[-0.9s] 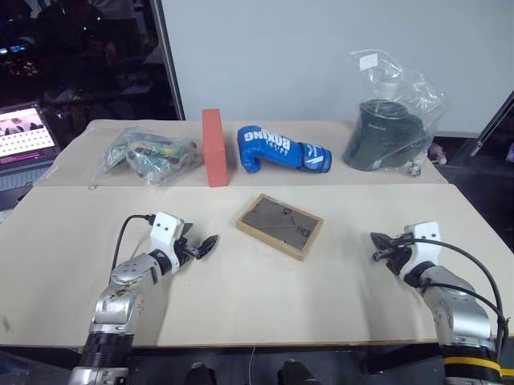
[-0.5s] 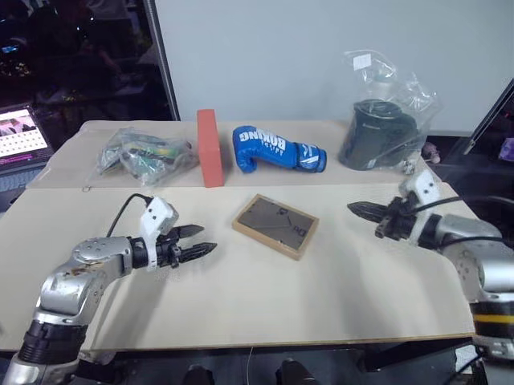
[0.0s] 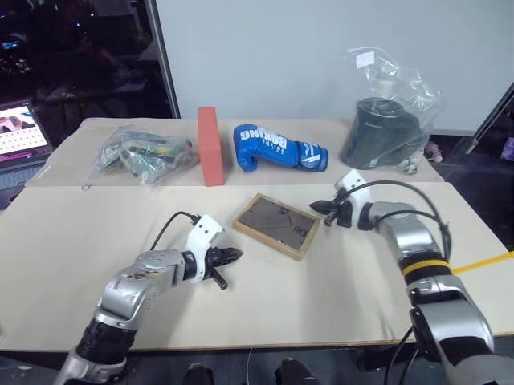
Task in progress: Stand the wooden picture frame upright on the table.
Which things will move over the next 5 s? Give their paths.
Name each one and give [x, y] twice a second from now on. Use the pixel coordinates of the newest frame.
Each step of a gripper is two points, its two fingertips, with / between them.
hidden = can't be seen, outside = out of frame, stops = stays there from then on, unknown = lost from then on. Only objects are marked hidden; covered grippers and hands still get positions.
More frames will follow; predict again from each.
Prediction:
wooden picture frame: [277, 226] [257, 242] [246, 245] [246, 245] [254, 243] [261, 233] [259, 226] [263, 225] [265, 219] [267, 213] [281, 219]
left gripper: [242, 252]/[243, 253] [218, 242]/[220, 243] [208, 252]/[211, 252] [214, 255]/[225, 250] [235, 262]/[252, 258] [243, 253]/[253, 250] [241, 247]/[248, 243] [243, 246]/[251, 242] [245, 240]/[253, 236] [246, 233]/[254, 229] [256, 238]/[265, 235]
right gripper: [309, 205]/[311, 204] [286, 251]/[287, 249] [278, 267]/[279, 266] [290, 256]/[291, 255] [280, 254]/[281, 253] [278, 254]/[279, 253] [306, 217]/[313, 206] [307, 206]/[316, 184] [315, 218]/[325, 188] [323, 229]/[334, 192] [300, 223]/[303, 186]

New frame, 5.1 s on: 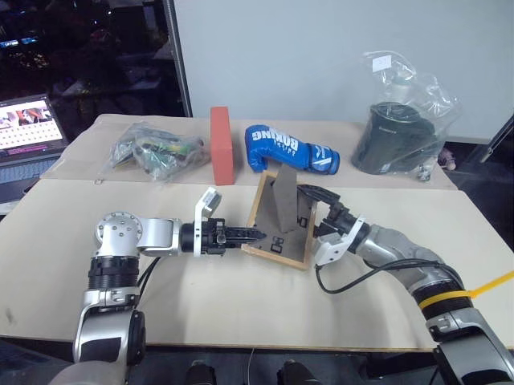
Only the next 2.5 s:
wooden picture frame: [283, 220] [279, 228] [298, 168] [306, 164] [312, 177] [309, 187]
left gripper: [257, 239]/[267, 236] [234, 238]/[247, 233] [206, 207]/[221, 220] [201, 200]/[216, 216] [203, 205]/[219, 220] [205, 211]/[221, 228]
right gripper: [296, 224]/[296, 185] [294, 227]/[293, 207] [297, 185]/[302, 178] [299, 181]/[306, 178] [304, 191]/[311, 189] [290, 216]/[307, 211]

